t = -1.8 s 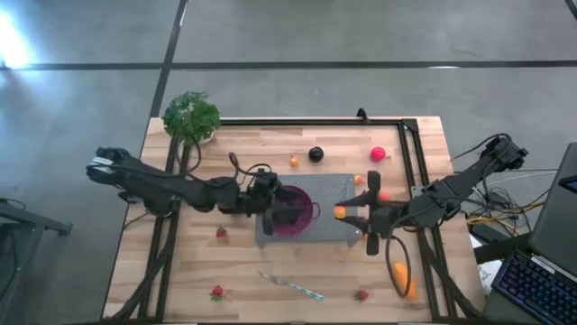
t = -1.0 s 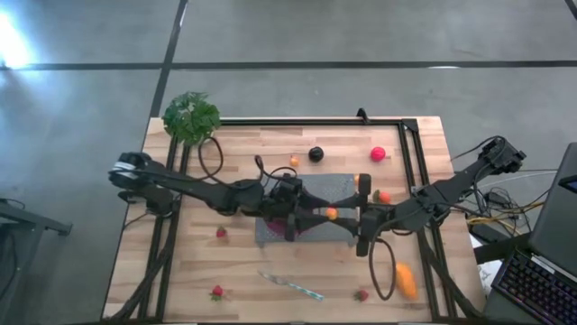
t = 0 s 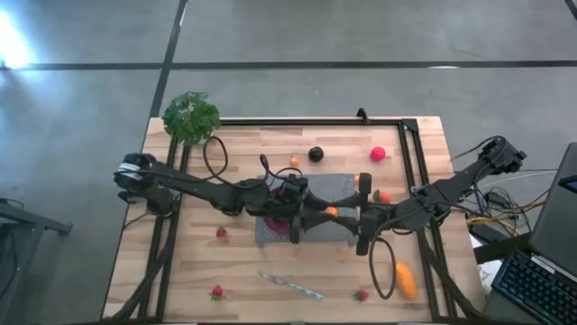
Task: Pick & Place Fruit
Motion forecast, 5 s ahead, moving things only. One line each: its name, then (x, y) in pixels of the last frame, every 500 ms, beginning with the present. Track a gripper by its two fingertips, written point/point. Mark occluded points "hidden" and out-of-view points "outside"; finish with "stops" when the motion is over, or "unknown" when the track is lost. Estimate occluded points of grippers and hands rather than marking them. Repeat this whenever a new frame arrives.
yellow-red cherry: (331, 213) (331, 212) (308, 207) (291, 205) (288, 210) hidden hidden (297, 209) stops
robot's left gripper: (334, 208)/(334, 216) (334, 207)/(334, 215) (322, 203)/(322, 212) (289, 197)/(290, 205) (288, 205)/(289, 214) (288, 203)/(289, 211) (290, 204)/(291, 214) (289, 200)/(290, 215) (275, 190)/(278, 206) (246, 193)/(251, 208) (235, 190)/(241, 203)
robot's right gripper: (326, 216)/(327, 206) (327, 214)/(328, 202) (342, 213)/(343, 193) (355, 199)/(359, 182) (356, 197)/(360, 182) (355, 197)/(360, 180) (356, 196)/(360, 181) (355, 197)/(360, 180) (357, 197)/(362, 179) (362, 208)/(363, 193) (370, 218)/(373, 206)

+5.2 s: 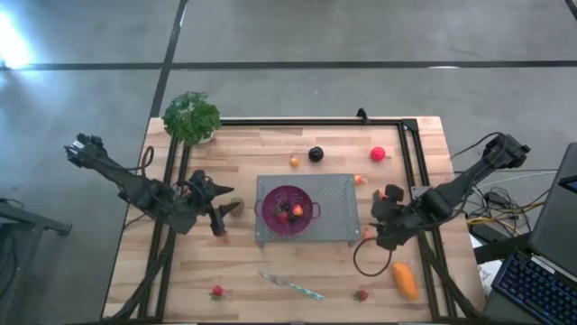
red cherry: (366, 236) (366, 236) (366, 236) (366, 236) (366, 236) (367, 238) (371, 243) (377, 254) (372, 237) (357, 232) (343, 226)
robot's left gripper: (234, 189)/(240, 201) (234, 189)/(239, 201) (234, 189)/(240, 201) (234, 189)/(240, 201) (234, 189)/(240, 201) (234, 189)/(240, 202) (234, 189)/(240, 202) (234, 188)/(240, 201) (242, 185)/(247, 198) (264, 189)/(267, 200) (300, 207)/(298, 217)
robot's right gripper: (369, 225)/(371, 213) (371, 243)/(372, 229) (368, 241)/(371, 225) (366, 242)/(369, 226) (363, 243)/(367, 229) (364, 243)/(366, 234) (367, 247)/(368, 241) (375, 260)/(373, 253) (368, 241)/(366, 232) (355, 221)/(355, 212) (336, 227)/(337, 218)

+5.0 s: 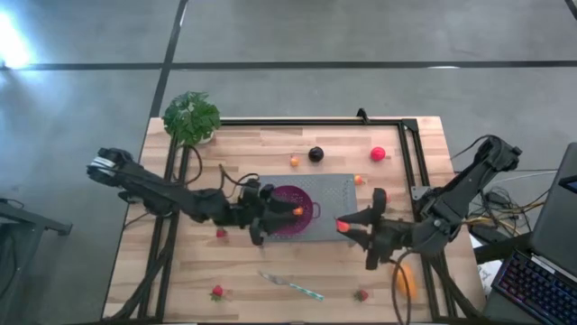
red cherry: (343, 226) (334, 221) (333, 220) (332, 217) (331, 216) (324, 212) (304, 207) (290, 206) (290, 208) hidden hidden
robot's left gripper: (300, 207)/(298, 217) (320, 215)/(318, 226) (337, 213)/(335, 224) (338, 214)/(337, 222) (338, 215)/(337, 221) (336, 214)/(334, 220) (300, 202)/(301, 208) (288, 203)/(290, 210) (293, 206)/(294, 214) (287, 203)/(289, 211) (283, 202)/(285, 210)
robot's right gripper: (336, 227)/(337, 218) (328, 225)/(329, 214) (328, 224)/(329, 215) (326, 219)/(327, 211) (326, 219)/(327, 211) (337, 214)/(341, 194) (362, 199)/(368, 176) (369, 191)/(375, 172) stops

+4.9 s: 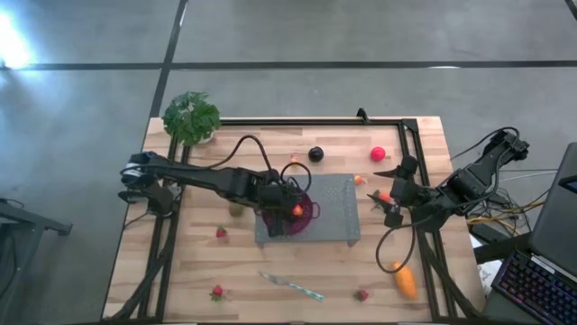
robot's left gripper: (284, 203)/(286, 210) (283, 200)/(285, 211) (275, 185)/(278, 198) (251, 168)/(257, 180) (237, 172)/(244, 182) (237, 177)/(243, 186) stops
robot's right gripper: (368, 194)/(374, 174) (368, 193)/(374, 175) (370, 191)/(374, 175) (376, 187)/(382, 173) (382, 168)/(389, 157) (378, 161)/(385, 152) (369, 165)/(371, 157) (363, 171)/(364, 165) (360, 179)/(361, 171) (356, 185)/(357, 175) (358, 187)/(359, 178)

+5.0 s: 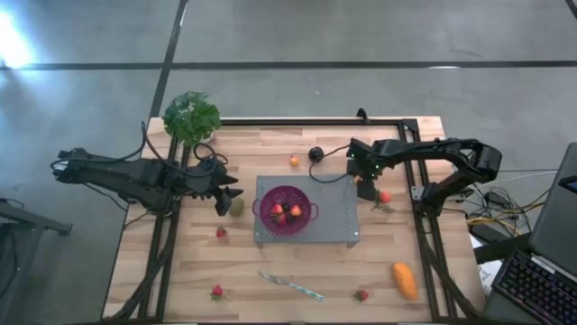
yellow-orange cherry: (358, 180) (357, 178) (357, 177) (357, 175) (359, 163) (361, 149) (356, 166) (350, 192) (340, 215) (334, 222) (334, 222)
robot's left gripper: (237, 180)/(242, 190) (237, 180)/(242, 190) (237, 180)/(242, 190) (237, 180)/(242, 190) (237, 180)/(242, 190) (237, 181)/(243, 190) (247, 181)/(251, 188) (274, 191)/(273, 202) (293, 217)/(290, 233) (314, 215)/(313, 225) (323, 217)/(320, 221)
robot's right gripper: (358, 187)/(359, 178) (356, 185)/(357, 176) (354, 184)/(355, 178) (356, 183)/(357, 177) (356, 167)/(357, 160) (357, 150)/(359, 143) (353, 170)/(353, 161) (349, 199)/(346, 189) (341, 224)/(337, 215) (334, 228)/(330, 219) (335, 228)/(331, 219)

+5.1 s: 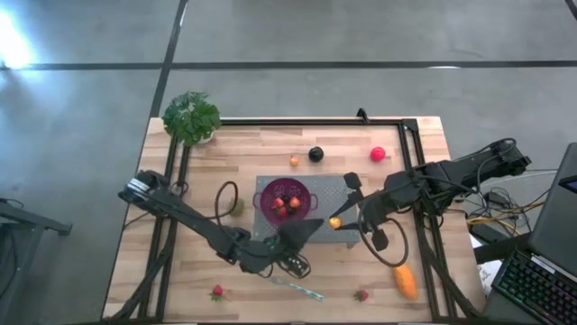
yellow-orange cherry: (334, 222) (333, 224) (333, 224) (333, 224) (333, 224) (333, 223) (333, 223) (333, 223) (333, 222) (331, 215) (310, 196)
robot's left gripper: (322, 220)/(320, 223) (325, 226)/(323, 227) (332, 220)/(330, 221) (336, 223)/(334, 224) (337, 217)/(335, 218) (337, 221)/(335, 222) (338, 228)/(334, 229) (340, 225)/(337, 225) (341, 224)/(339, 225) (340, 221)/(338, 222) (316, 190)/(317, 196)
robot's right gripper: (335, 229)/(331, 219) (333, 230)/(329, 221) (332, 230)/(328, 221) (332, 230)/(328, 221) (332, 231)/(328, 221) (332, 231)/(328, 220) (332, 230)/(328, 220) (332, 230)/(328, 220) (332, 229)/(328, 220) (336, 228)/(331, 217) (365, 204)/(362, 188)

